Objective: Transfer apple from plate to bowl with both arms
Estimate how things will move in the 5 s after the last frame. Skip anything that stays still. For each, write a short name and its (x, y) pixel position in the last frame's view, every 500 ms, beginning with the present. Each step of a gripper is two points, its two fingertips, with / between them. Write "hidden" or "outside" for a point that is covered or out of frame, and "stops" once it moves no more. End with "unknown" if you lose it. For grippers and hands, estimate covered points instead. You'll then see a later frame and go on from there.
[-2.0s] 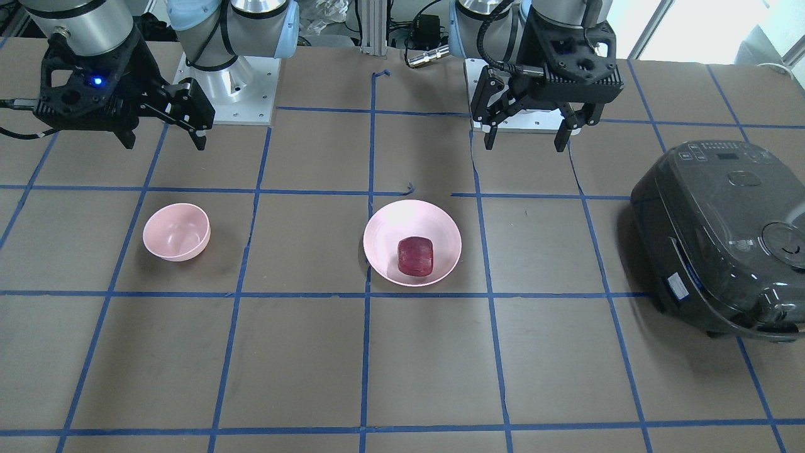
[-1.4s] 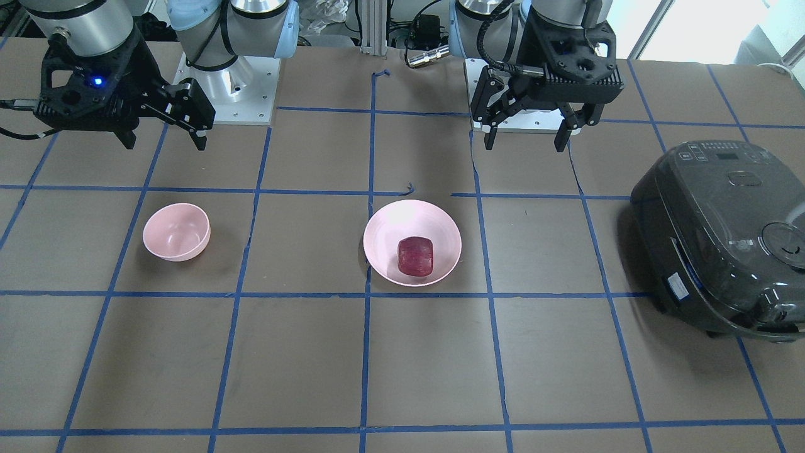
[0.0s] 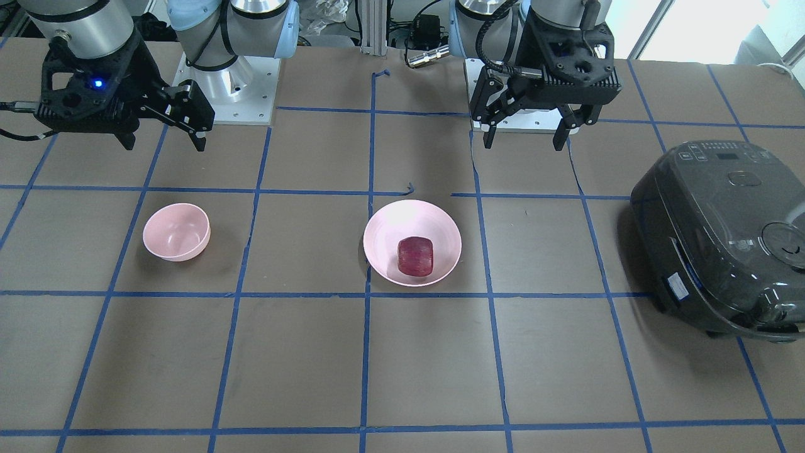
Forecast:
dark red apple: (415, 255) (415, 255) (415, 255) (415, 255) (415, 255) (415, 255) (415, 255) (415, 256) (417, 259) (426, 257) (445, 248)
small pink bowl: (176, 232) (176, 232) (176, 232) (176, 232) (176, 232) (176, 232) (176, 232) (176, 231) (174, 229) (196, 228) (249, 229)
robot's left gripper: (554, 147)/(491, 146) (554, 150)/(491, 149) (549, 156)/(487, 156) (540, 160)/(479, 160) (498, 182)/(440, 181) (471, 219)/(422, 225) (445, 245)/(400, 252) (433, 258)/(391, 263) (428, 260)/(394, 263) (439, 257)/(403, 259) (468, 241)/(429, 244)
robot's right gripper: (200, 146)/(136, 145) (201, 146)/(136, 145) (200, 147)/(136, 146) (200, 150)/(136, 149) (183, 174)/(122, 173) (157, 199)/(104, 200) (174, 223)/(127, 225) (176, 231)/(131, 232) (158, 232)/(143, 232) (152, 227)/(149, 227) (204, 232)/(201, 232)

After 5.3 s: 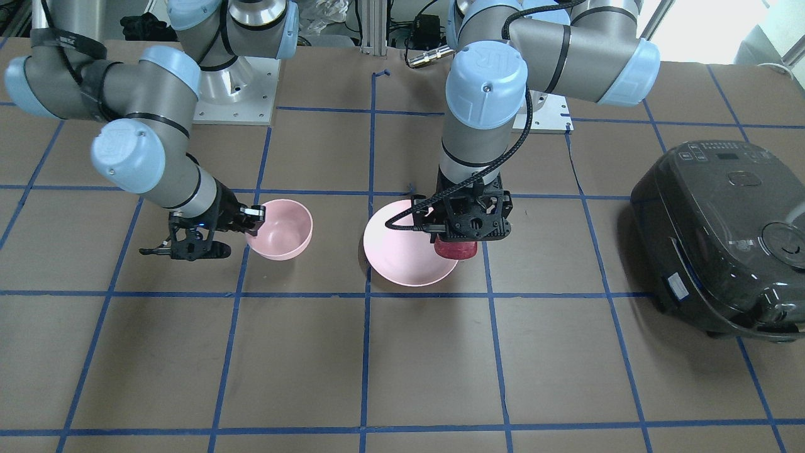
dark red apple: (455, 243) (433, 239) (411, 236) (385, 232) (335, 228) (307, 226) stops
small pink bowl: (279, 229) (289, 230) (299, 231) (308, 232) stops
robot's left gripper: (475, 238)/(435, 240) (473, 236)/(434, 239) (455, 235)/(417, 240) (400, 228)/(363, 236) (338, 226)/(304, 236) (320, 221)/(287, 230) (322, 225)/(289, 235) (331, 221)/(285, 230) (381, 194)/(328, 196) (477, 151)/(417, 145) (547, 153)/(486, 150)
robot's right gripper: (252, 230)/(250, 230) (284, 224)/(282, 225) (285, 226)/(282, 226) (284, 237)/(249, 237) (230, 230)/(180, 226) (202, 222)/(151, 217) (174, 218)/(117, 213) (141, 217)/(75, 211) (171, 193)/(102, 189) (204, 182)/(136, 178) (204, 179)/(136, 175)

